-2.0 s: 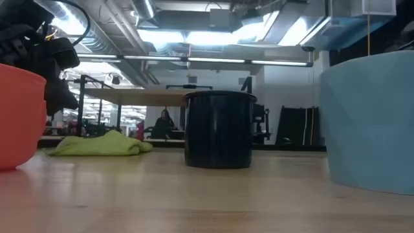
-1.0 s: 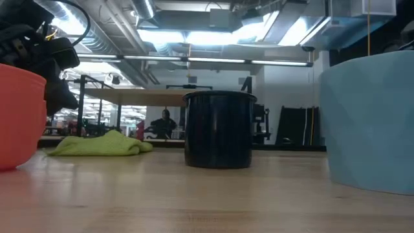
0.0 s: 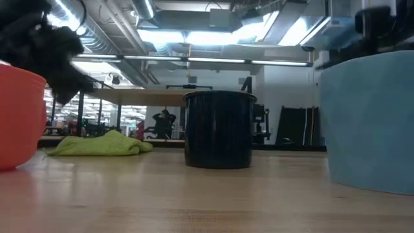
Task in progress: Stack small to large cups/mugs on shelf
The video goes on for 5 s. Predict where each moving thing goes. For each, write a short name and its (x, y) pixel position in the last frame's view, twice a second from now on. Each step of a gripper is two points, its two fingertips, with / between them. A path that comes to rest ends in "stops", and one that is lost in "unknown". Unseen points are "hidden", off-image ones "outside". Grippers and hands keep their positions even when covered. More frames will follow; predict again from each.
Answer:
dark navy enamel mug: (219, 129) (219, 129) (219, 129) (219, 129) (219, 129) (217, 125) (203, 103) (190, 82) (199, 72) (207, 63) (210, 76)
robot's left gripper: (97, 88)/(96, 85) (112, 39)/(111, 34) (71, 56)/(68, 52) (70, 54)/(68, 50) (68, 55)/(65, 51) (70, 56)/(67, 52) (74, 58)/(72, 55) (81, 52)/(79, 49) (92, 53)/(92, 52) (100, 60)/(100, 59) (105, 60)/(105, 60)
robot's right gripper: (313, 69)/(314, 83) outside/(280, 11) (251, 72)/(266, 77) (237, 85)/(258, 92) (232, 97)/(258, 106) (226, 110)/(254, 119) (245, 119)/(252, 121) (213, 82)/(216, 84) (219, 48)/(221, 49) (219, 61)/(221, 61) (220, 77)/(222, 78)

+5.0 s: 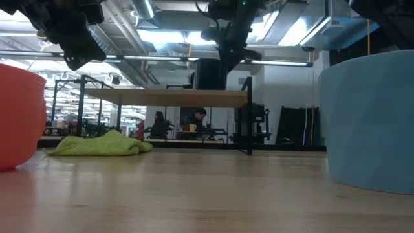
robot's left gripper: (105, 60)/(105, 60) (108, 59)/(108, 59) (103, 58)/(102, 57) (79, 44)/(78, 43) (71, 40)/(69, 39) (70, 41)/(69, 40) (66, 46)/(65, 45) (61, 47)/(59, 45) (56, 53)/(54, 51) (56, 53)/(55, 52) (60, 56)/(59, 55)
robot's right gripper: (220, 77)/(222, 78) (218, 59)/(224, 62) (236, 17)/(246, 23) (308, 17)/(328, 22) outside outside outside outside outside outside outside

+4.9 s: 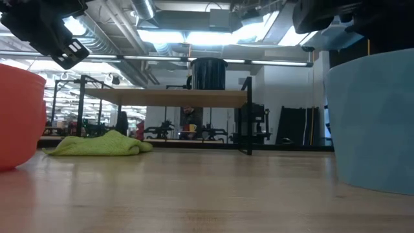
light blue faceted mug: (385, 122) (384, 121) (382, 120) (347, 119) (272, 113) (183, 74) (162, 38) (165, 47) (158, 54) (160, 60) (162, 54)
robot's left gripper: (59, 55)/(58, 54) (61, 57)/(60, 55) (61, 57)/(60, 56) (61, 57)/(60, 56) (65, 59)/(64, 57) (72, 68)/(71, 67) (83, 70)/(82, 70) (101, 68)/(100, 67) (120, 30)/(120, 29) (122, 49)/(122, 49) (118, 50)/(119, 50)
robot's right gripper: outside outside outside outside (299, 96)/(305, 96) (205, 70)/(208, 71) (179, 38)/(181, 39) (178, 45)/(180, 47) (173, 51)/(175, 53) (173, 56)/(175, 58) (167, 37)/(169, 38)

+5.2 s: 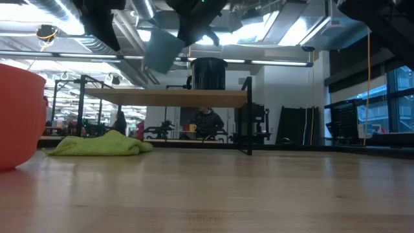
light blue faceted mug: (163, 51) (160, 48) (158, 49) (161, 67) (154, 88) (157, 108) (147, 119) (143, 126) stops
robot's left gripper: (118, 51)/(118, 51) (120, 51)/(120, 51) (117, 52)/(118, 52) (109, 50)/(109, 49) (106, 48)/(106, 47) (106, 47)/(106, 47) (106, 44)/(106, 44) (107, 45)/(106, 44) (106, 46)/(106, 45) (99, 51)/(99, 50) (120, 69)/(120, 68)
robot's right gripper: (173, 46)/(175, 47) (171, 46)/(173, 47) (180, 45)/(182, 46) (172, 67)/(175, 70) (176, 85)/(179, 87) (169, 94)/(173, 96) (164, 107)/(169, 109) (156, 101)/(167, 106) (170, 64)/(178, 68) (213, 58)/(221, 59) (223, 8)/(235, 13)

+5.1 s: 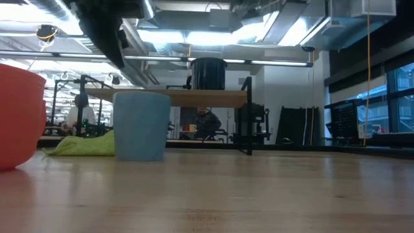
robot's left gripper: (122, 69)/(122, 68) (118, 80)/(118, 79) (134, 83)/(136, 80) (134, 89)/(138, 86) (132, 72)/(134, 65) (136, 62)/(138, 59) (129, 83)/(131, 82) (133, 78)/(135, 76) (123, 94)/(125, 93) (118, 108)/(120, 107) (129, 109)/(131, 108)
robot's right gripper: outside/(238, 6) outside outside/(363, 12) outside/(356, 11) outside/(339, 10) (281, 16)/(312, 27) (279, 14)/(309, 25) (279, 14)/(309, 25) (282, 13)/(312, 24) stops

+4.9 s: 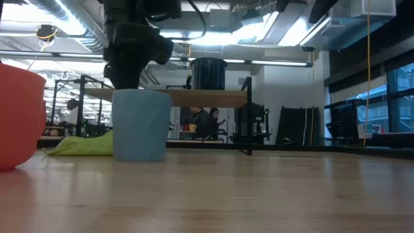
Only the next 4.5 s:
light blue faceted mug: (141, 125) (137, 125) (121, 124) (130, 91) (145, 50) (156, 53) (164, 68) (164, 73) stops
robot's left gripper: (129, 108)/(131, 106) (128, 113)/(130, 112) (117, 118)/(118, 117) (113, 115)/(113, 115) (139, 52)/(139, 52) (146, 51)/(147, 51) (161, 66)/(161, 66) (158, 70)/(158, 70) (160, 76)/(160, 76) (161, 73)/(161, 72)
robot's right gripper: (283, 13)/(313, 24) (284, 13)/(314, 24) (284, 13)/(314, 24) (284, 13)/(314, 24) (281, 14)/(311, 25) (279, 14)/(308, 25) (278, 15)/(308, 25) (256, 11)/(283, 23) (244, 5)/(267, 15) (246, 7)/(269, 17)

